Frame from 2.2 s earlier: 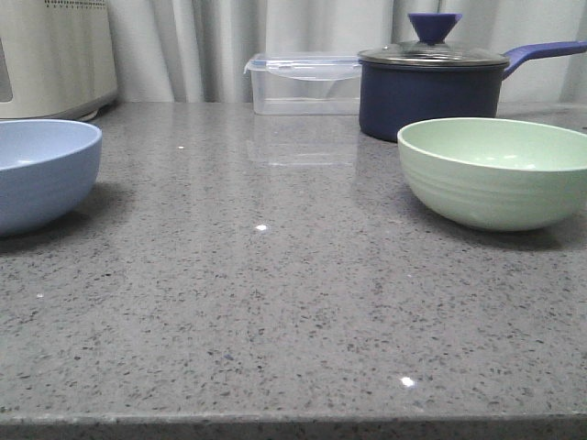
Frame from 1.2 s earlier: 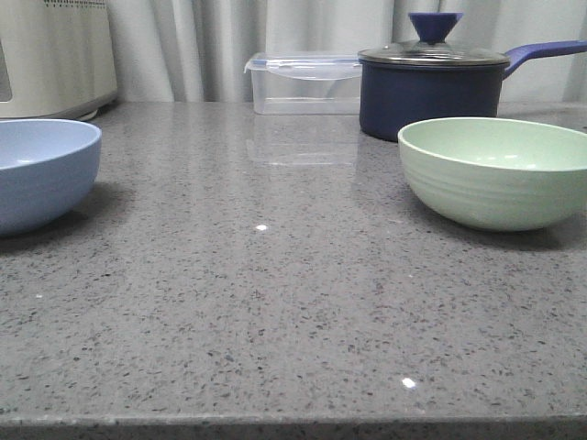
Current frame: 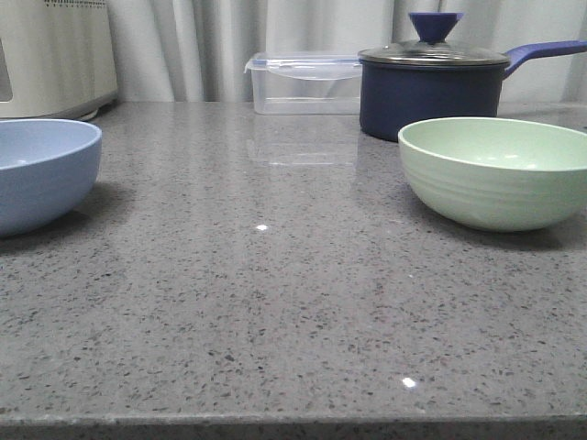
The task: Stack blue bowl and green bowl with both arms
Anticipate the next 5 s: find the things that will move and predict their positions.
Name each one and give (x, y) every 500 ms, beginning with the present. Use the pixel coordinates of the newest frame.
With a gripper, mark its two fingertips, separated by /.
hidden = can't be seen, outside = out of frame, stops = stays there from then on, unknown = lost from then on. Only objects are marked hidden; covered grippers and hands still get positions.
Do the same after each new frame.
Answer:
green bowl: (499, 173) (499, 173) (499, 173) (499, 173) (495, 162) (458, 152) (297, 153) (247, 175) stops
robot's right gripper: outside outside outside (558, 138)/outside (575, 155)/(585, 157) (536, 125)/(540, 125) (369, 138)/(371, 138) (320, 155)/(334, 156) (323, 99)/(352, 104) (390, 99)/(393, 99) (367, 172)/(367, 172)

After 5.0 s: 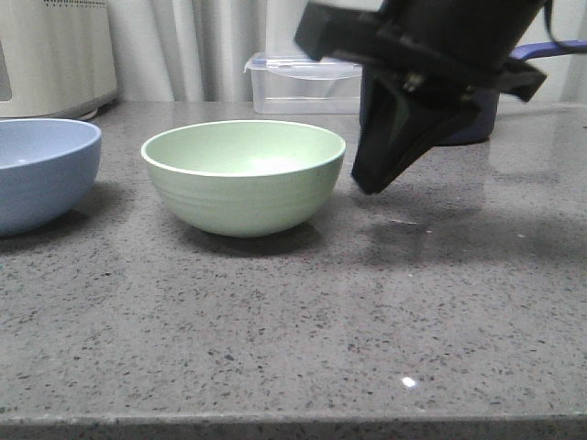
blue bowl: (4, 176) (4, 176) (4, 176) (4, 176) (5, 177) (6, 178) (91, 76) (156, 58) (208, 96) (233, 135) (235, 143)
robot's left gripper: outside outside outside outside outside outside outside (149, 20)/(152, 20) (191, 52)/(194, 51) (182, 54)/(205, 47) (156, 29)/(190, 22)
robot's right gripper: (367, 172)/(367, 172) (346, 190)/(346, 190) stops

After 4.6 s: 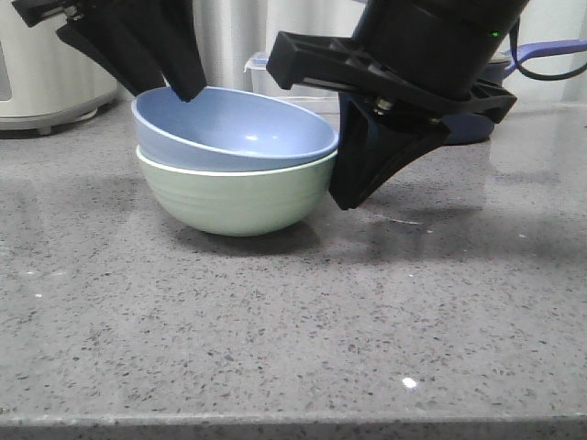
robot's left gripper: (179, 54)/(209, 46) (135, 10)/(169, 4) outside outside outside outside outside outside outside outside outside
robot's right gripper: (344, 188)/(344, 188) (358, 191)/(358, 191) (506, 132)/(506, 132) outside outside outside stops

